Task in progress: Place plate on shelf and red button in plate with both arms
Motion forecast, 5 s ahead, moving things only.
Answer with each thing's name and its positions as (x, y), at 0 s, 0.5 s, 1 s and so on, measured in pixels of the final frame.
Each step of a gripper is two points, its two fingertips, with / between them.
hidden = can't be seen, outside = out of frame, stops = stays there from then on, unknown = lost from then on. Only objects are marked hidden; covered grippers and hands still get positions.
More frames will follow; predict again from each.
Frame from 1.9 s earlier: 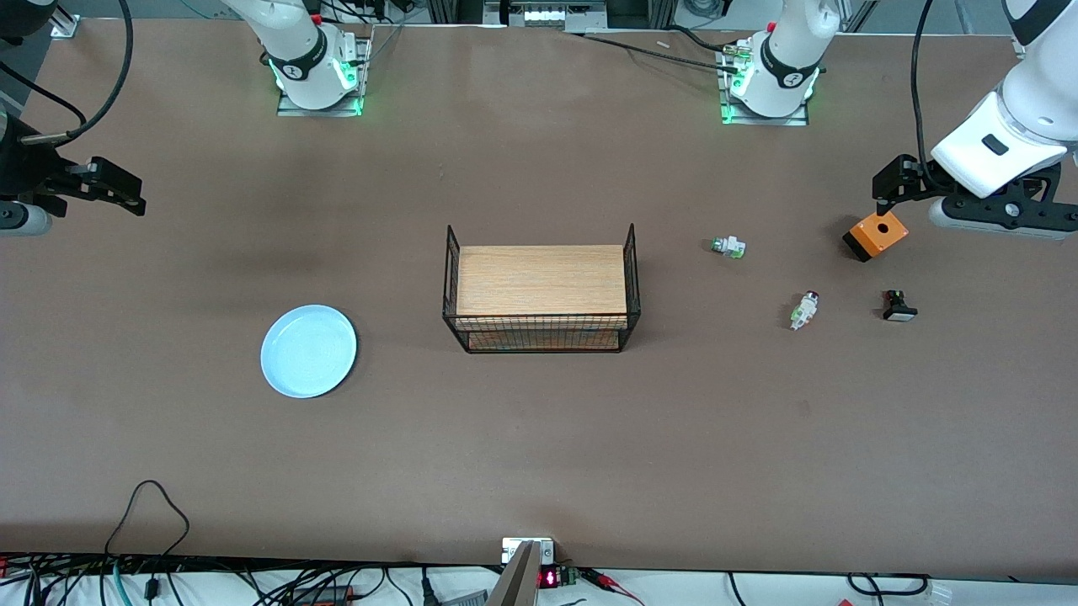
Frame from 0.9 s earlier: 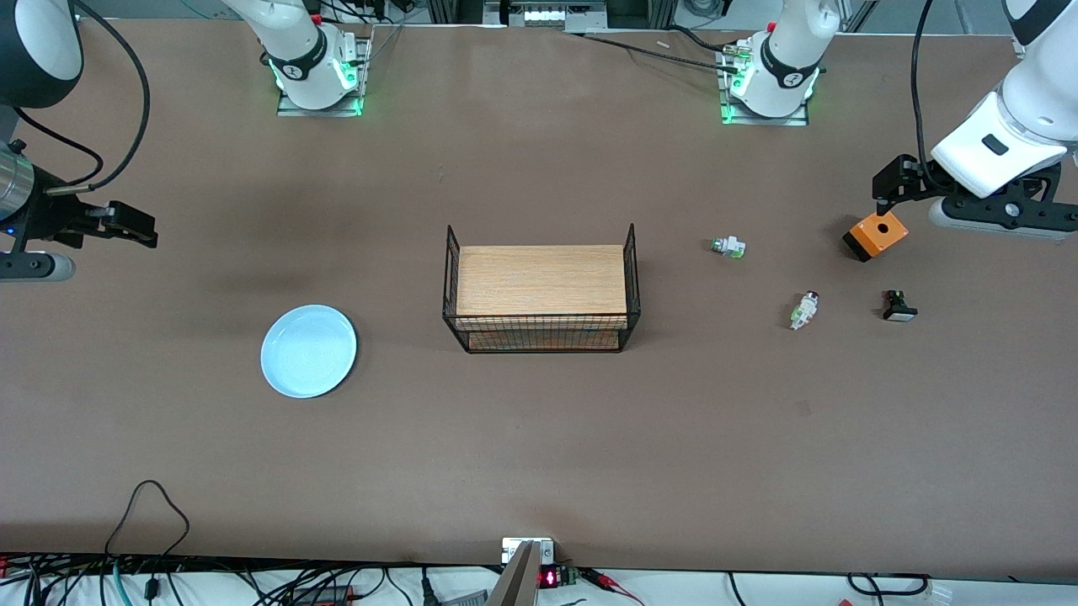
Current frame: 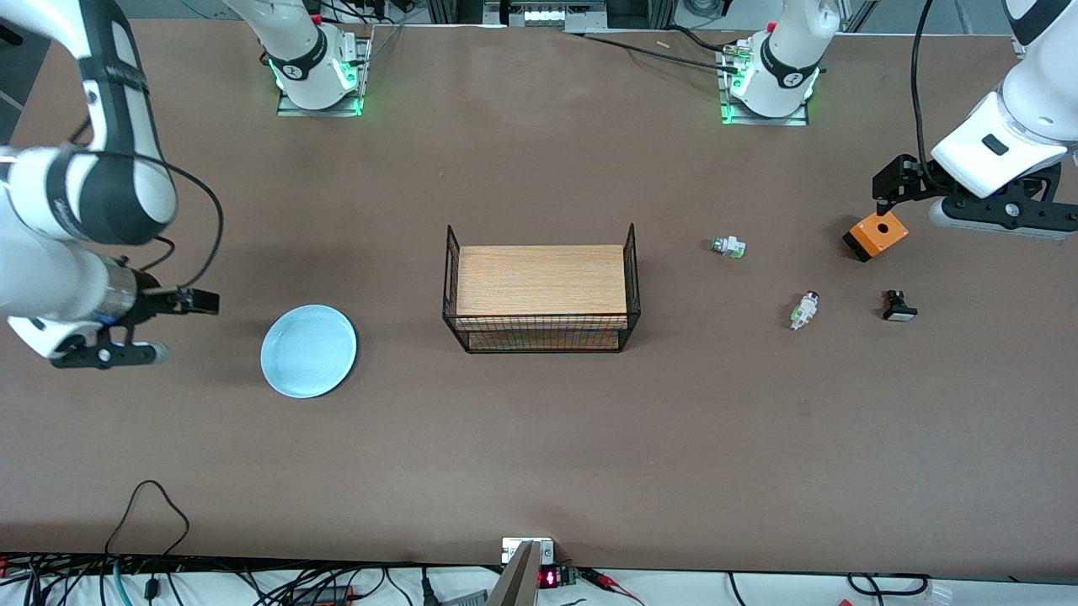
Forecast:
light blue plate: (308, 350) (308, 350) (308, 350) (308, 350) (308, 350) (308, 350) (304, 344) (291, 316) (279, 289) (297, 244) (362, 208)
robot's right gripper: (155, 310)/(212, 309) (202, 335)/(252, 334) (223, 356)/(268, 356) (237, 364)/(280, 363) (249, 364)/(277, 362) (259, 359)/(274, 358) (258, 354)/(261, 354) (242, 337)/(243, 337) (225, 292)/(226, 292) (238, 229)/(239, 229) (298, 186)/(300, 186)

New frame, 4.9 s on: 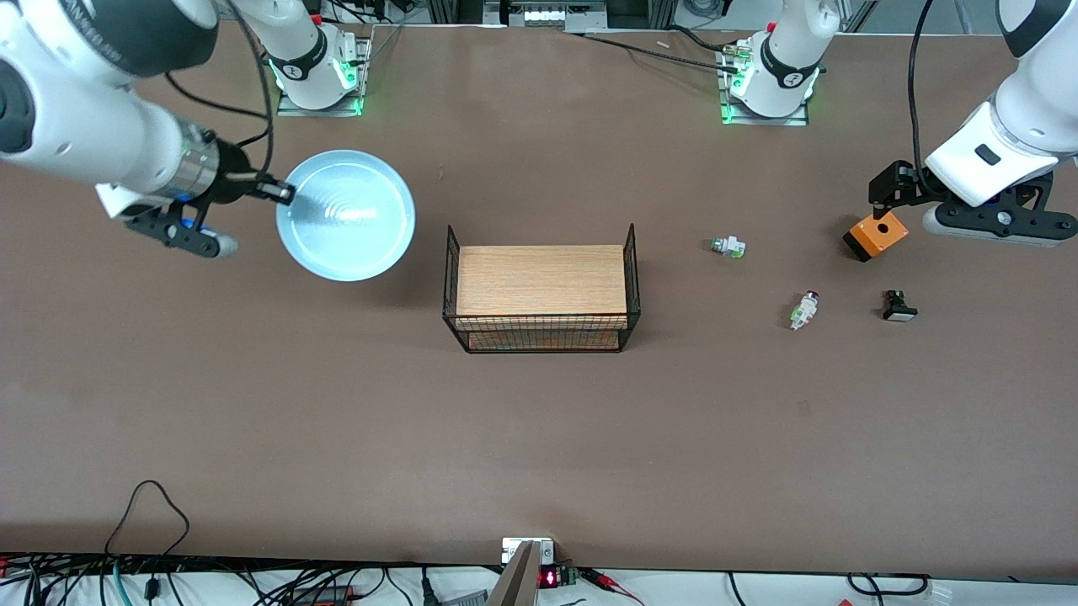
light blue plate: (345, 214) (427, 184) (505, 208) (538, 239) (543, 259) (546, 270) (549, 275) stops
robot's right gripper: (288, 193)/(289, 194) (368, 156)/(370, 157) (464, 177)/(465, 178) (496, 214)/(497, 215) (498, 232)/(500, 232) (500, 245)/(501, 246) (504, 251)/(505, 252) (508, 250)/(509, 251) (493, 250)/(517, 263) (487, 240)/(531, 262) (394, 202)/(447, 225)

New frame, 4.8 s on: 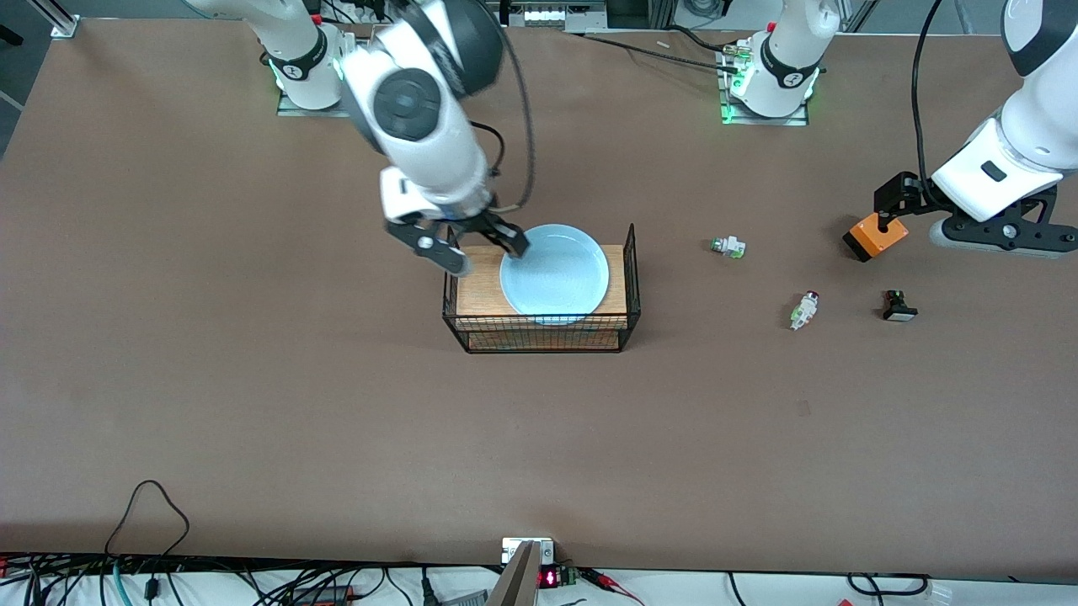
red button with white body: (803, 310) (803, 310) hidden hidden hidden hidden hidden hidden hidden hidden (558, 264)
robot's left gripper: (883, 221)/(954, 228) (844, 243)/(906, 251) (804, 297)/(854, 310) (780, 303)/(824, 319) (790, 309)/(819, 324) (800, 307)/(814, 316) (762, 280)/(776, 293) (639, 252)/(655, 264) (543, 256)/(561, 264) (543, 265)/(562, 273) (567, 260)/(620, 278)
robot's right gripper: (465, 224)/(510, 251) (276, 211)/(341, 218) (120, 241)/(192, 232) (74, 230)/(146, 223) (85, 241)/(155, 233) (85, 241)/(154, 235) (72, 242)/(143, 237) (97, 217)/(162, 219) (97, 219)/(166, 219) (73, 218)/(140, 216) (70, 218)/(137, 216)

